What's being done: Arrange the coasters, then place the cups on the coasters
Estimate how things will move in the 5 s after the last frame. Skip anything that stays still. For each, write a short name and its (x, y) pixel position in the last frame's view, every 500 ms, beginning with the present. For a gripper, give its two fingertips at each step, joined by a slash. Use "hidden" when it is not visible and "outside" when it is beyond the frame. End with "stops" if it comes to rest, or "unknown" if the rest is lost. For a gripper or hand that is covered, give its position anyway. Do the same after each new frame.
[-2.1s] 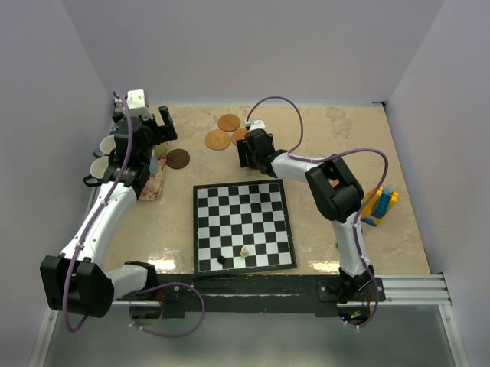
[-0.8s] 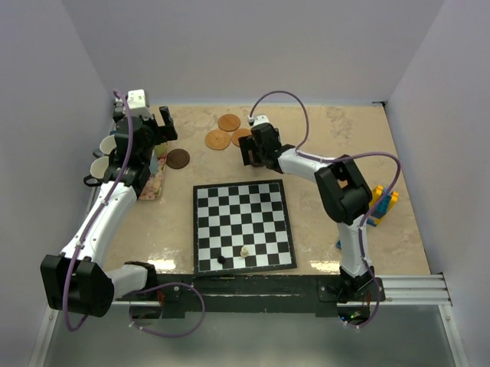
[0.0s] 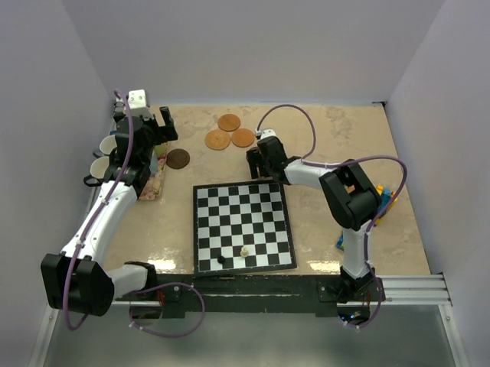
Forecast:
dark brown wooden coaster: (178, 158) (178, 158) (178, 158) (178, 158) (178, 158) (178, 158) (178, 158) (178, 158) (180, 159) (197, 167) (214, 174)
robot's left gripper: (143, 123)/(171, 120) (143, 123)/(172, 120) (143, 123)/(172, 120) (143, 123)/(172, 120) (143, 123)/(172, 120) (174, 138)/(197, 140) (182, 149)/(197, 150) (182, 160)/(194, 161) (189, 161)/(198, 163) (202, 167)/(210, 168) (223, 174)/(231, 175)
robot's right gripper: (255, 171)/(274, 166) (254, 165)/(268, 162) (253, 163)/(268, 160) (253, 161)/(267, 158) (249, 162)/(270, 158) (253, 155)/(277, 149) (260, 144)/(285, 139) (260, 150)/(284, 144) (259, 150)/(283, 144) (259, 152)/(283, 146) (259, 155)/(283, 148)

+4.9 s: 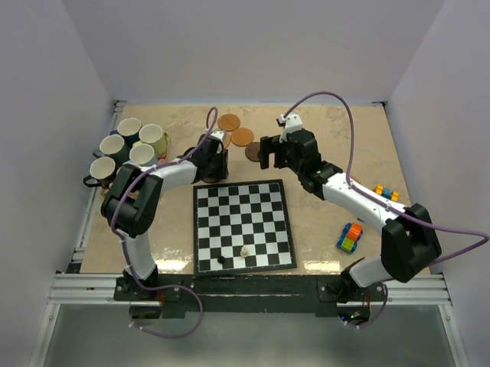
dark brown wooden coaster: (211, 174) (233, 174) (234, 175) (234, 175) (234, 175) (241, 174) (254, 172) (261, 171) (265, 170) (270, 168) (276, 165)
robot's left gripper: (221, 174)/(228, 174) (242, 171)/(249, 172) (230, 148)/(247, 154) (184, 143)/(207, 146) stops
robot's right gripper: (259, 154)/(283, 148) (261, 156)/(285, 149) (265, 150)/(291, 144) (249, 177)/(267, 171) (241, 174)/(254, 169) (244, 176)/(256, 171) (265, 171)/(278, 168) (271, 169)/(283, 167) (275, 168)/(288, 166) (281, 166)/(294, 164) (287, 164)/(299, 163)

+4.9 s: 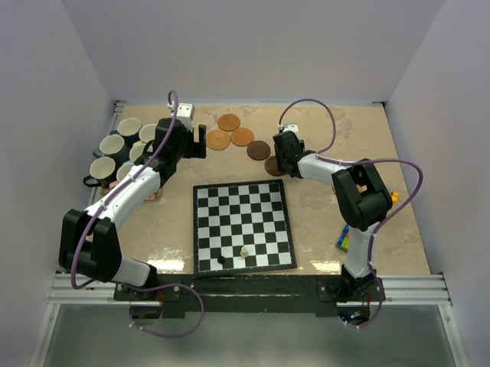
robot's right gripper: (286, 165)/(299, 163) (287, 164)/(299, 162) (276, 153)/(299, 150) (271, 168)/(294, 163) (269, 175)/(291, 169) (270, 173)/(290, 169) (270, 172)/(289, 167) (269, 172)/(291, 167) (304, 148)/(325, 151) (338, 176)/(347, 180) (340, 181)/(348, 185)

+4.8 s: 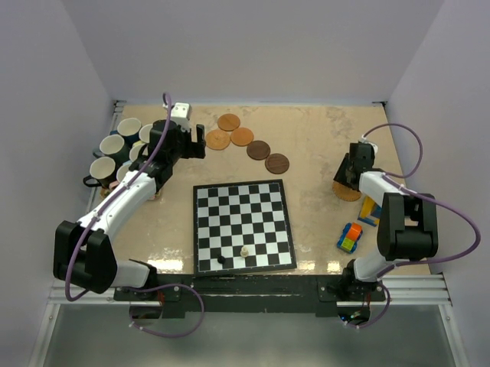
woven tan coaster: (347, 188) (347, 188) (345, 184) (340, 176) (325, 159) (305, 146) (289, 142) (285, 143) stops
robot's right gripper: (339, 178)/(348, 182) (342, 181)/(350, 185) (343, 182)/(349, 185) (341, 174)/(344, 176) (320, 156)/(323, 157) (304, 143)/(307, 144) (287, 140)/(291, 141) (284, 141)/(287, 142) (282, 140)/(285, 141) stops

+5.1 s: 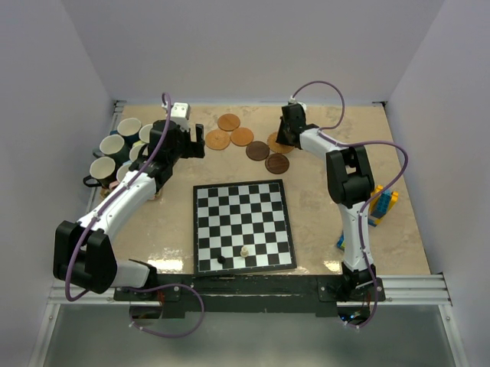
dark blue mug with cream interior: (130, 131) (130, 131) (130, 131) (130, 131) (130, 131) (130, 131) (130, 131) (131, 129) (129, 124) (123, 111) (122, 97)
robot's left gripper: (178, 139)/(203, 142) (178, 139)/(203, 142) (173, 135)/(199, 138) (128, 142)/(154, 137) (117, 130)/(132, 126) (110, 124)/(122, 121) (116, 128)/(125, 127) (121, 123)/(121, 123) (116, 122)/(116, 122) (110, 113)/(110, 113) (104, 95)/(104, 95)
robot's right gripper: (278, 140)/(282, 141) (276, 140)/(282, 141) (273, 114)/(287, 116) (286, 91)/(308, 91) (282, 97)/(303, 95) (280, 100)/(300, 98) (279, 102)/(299, 100) (277, 106)/(297, 104) (278, 106)/(297, 104) (275, 110)/(293, 108) (271, 111)/(289, 109)

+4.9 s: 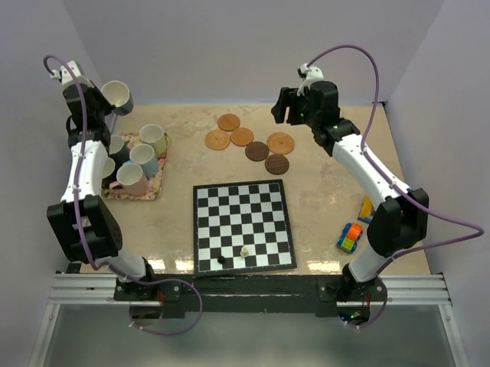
dark blue mug with cream interior: (117, 98) (160, 93) (195, 117) (208, 134) (209, 140) (210, 144) (217, 148) (219, 154) (218, 160) (215, 159) (215, 143)
robot's left gripper: (102, 96)/(102, 96) (143, 90)/(143, 90) (179, 111)/(179, 111) (194, 129)/(194, 129) (196, 135)/(196, 135) (196, 137)/(205, 135) (184, 139)/(204, 140) (195, 146)/(212, 150) (206, 150)/(215, 152) (209, 155)/(210, 155) (205, 128)/(206, 128)
robot's right gripper: (272, 111)/(290, 109) (259, 104)/(277, 102) (222, 112)/(240, 109) (210, 131)/(227, 127) (217, 134)/(225, 133) (221, 137)/(221, 137) (229, 144)/(230, 144) (229, 142)/(229, 141) (227, 150)/(227, 149) (220, 149)/(232, 142) (242, 121)/(266, 115)

